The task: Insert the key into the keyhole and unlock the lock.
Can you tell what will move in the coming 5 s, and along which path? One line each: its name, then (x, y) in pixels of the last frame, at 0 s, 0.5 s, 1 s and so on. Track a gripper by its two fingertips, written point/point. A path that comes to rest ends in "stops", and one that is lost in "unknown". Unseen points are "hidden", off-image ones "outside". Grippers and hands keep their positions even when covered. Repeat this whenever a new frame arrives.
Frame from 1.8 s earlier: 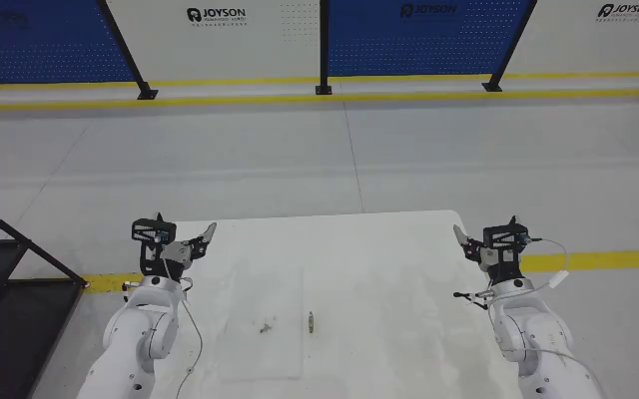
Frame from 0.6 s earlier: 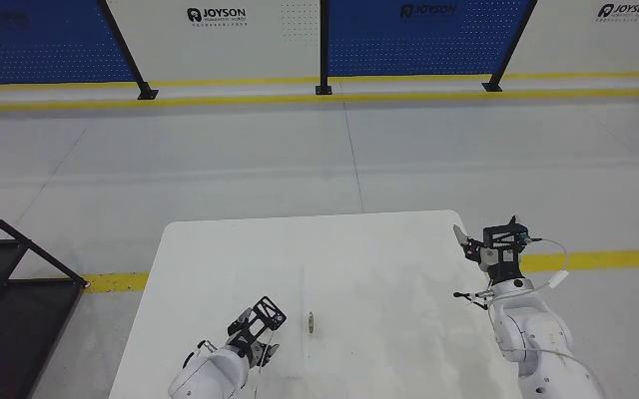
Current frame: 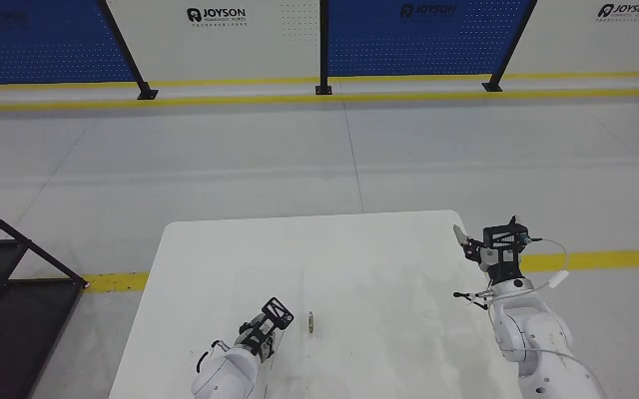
robot's left gripper: (256, 316)/(275, 336) (260, 317)/(276, 332) (263, 320)/(271, 327) (266, 322)/(266, 322) (263, 321)/(264, 321) (258, 311)/(258, 311) (247, 279)/(248, 279) stops
robot's right gripper: (451, 229)/(515, 221) (451, 229)/(515, 221) (451, 229)/(515, 221) (451, 229)/(515, 221) (451, 229)/(515, 221) (451, 229)/(515, 221) (451, 229)/(515, 221) (364, 310)/(411, 274) (300, 355)/(337, 309) (301, 331)/(323, 311) (303, 325)/(319, 311)

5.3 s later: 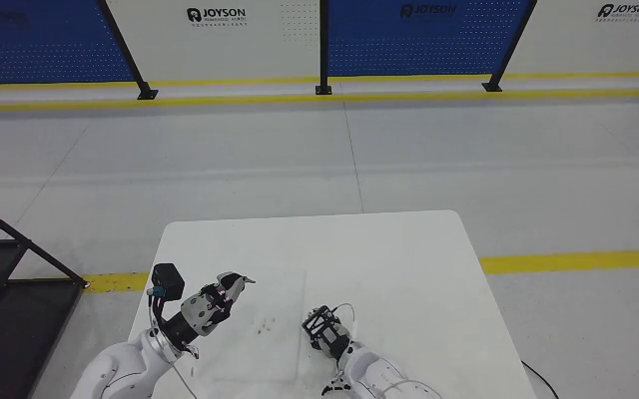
small silver key: (247, 279) (255, 278) (268, 275) (277, 274) (283, 273) (289, 272) (295, 271) (300, 271) stops
brass padlock: hidden hidden (338, 275) (339, 282) (336, 279) (332, 273) (327, 267) stops
robot's left gripper: (245, 277)/(246, 277) (245, 277)/(246, 277) (262, 271)/(262, 272) (271, 270)/(271, 270) (271, 269)/(271, 270) (273, 269)/(273, 269) (286, 269)/(286, 270) (293, 269)/(293, 269) stops
robot's right gripper: (305, 322)/(315, 313) (310, 300)/(311, 299) (328, 271)/(329, 270) (333, 280)/(333, 278) (332, 279)/(332, 277) (330, 261)/(330, 260) (323, 261)/(322, 260) stops

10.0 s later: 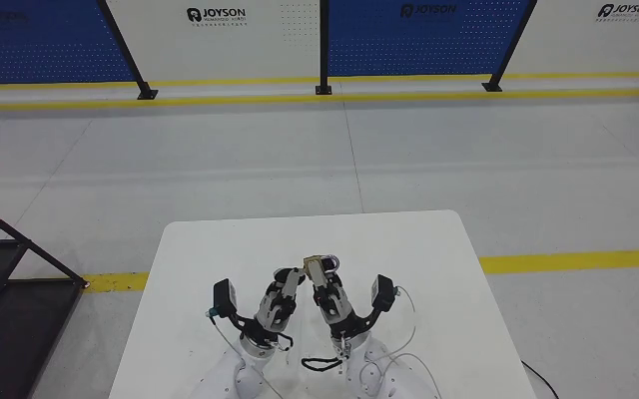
small silver key: (305, 271) (307, 276) (308, 286) (305, 283) stops
robot's left gripper: (296, 268)/(297, 269) (294, 270)/(297, 289) (293, 278)/(289, 291) (300, 281)/(297, 292) (299, 285)/(299, 285) (298, 286)/(298, 287) (301, 287)/(301, 287) (302, 283)/(302, 284) (297, 280)/(297, 280) stops
robot's right gripper: (310, 260)/(311, 259) (312, 268)/(313, 266) (313, 275)/(313, 274) (309, 273)/(309, 272) (306, 274)/(306, 272) (306, 273)/(306, 272) (303, 275)/(304, 274) (305, 276)/(305, 274) (306, 281)/(310, 269) (309, 276)/(309, 275) (309, 275)/(310, 274)

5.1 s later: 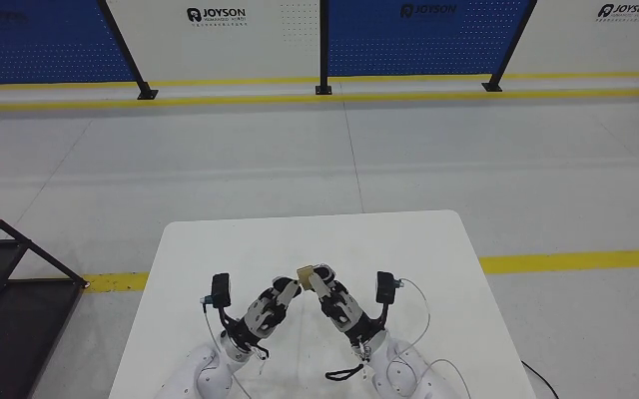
small silver key: (302, 281) (302, 281) (302, 283) (302, 285) (302, 285) (302, 286) (304, 288) (300, 299) (282, 320) (271, 333) (269, 338)
brass padlock: (313, 276) (313, 276) (313, 276) (313, 277) (313, 277) (313, 277) (315, 278) (309, 289) (289, 309) (273, 321) (270, 325)
robot's left gripper: (297, 280)/(297, 281) (298, 281)/(298, 282) (300, 285)/(300, 286) (302, 285)/(302, 286) (301, 285)/(301, 286) (301, 287)/(302, 288) (298, 287)/(303, 292) (250, 264)/(295, 315) (232, 264)/(244, 305) (234, 272)/(246, 290) (227, 274)/(243, 288)
robot's right gripper: (309, 275)/(309, 274) (309, 275)/(310, 274) (309, 274)/(309, 274) (307, 275)/(308, 274) (308, 275)/(308, 274) (308, 275)/(308, 275) (308, 275)/(309, 275) (306, 280)/(306, 279) (282, 308)/(283, 306) (263, 322)/(264, 322) (260, 330)/(265, 326)

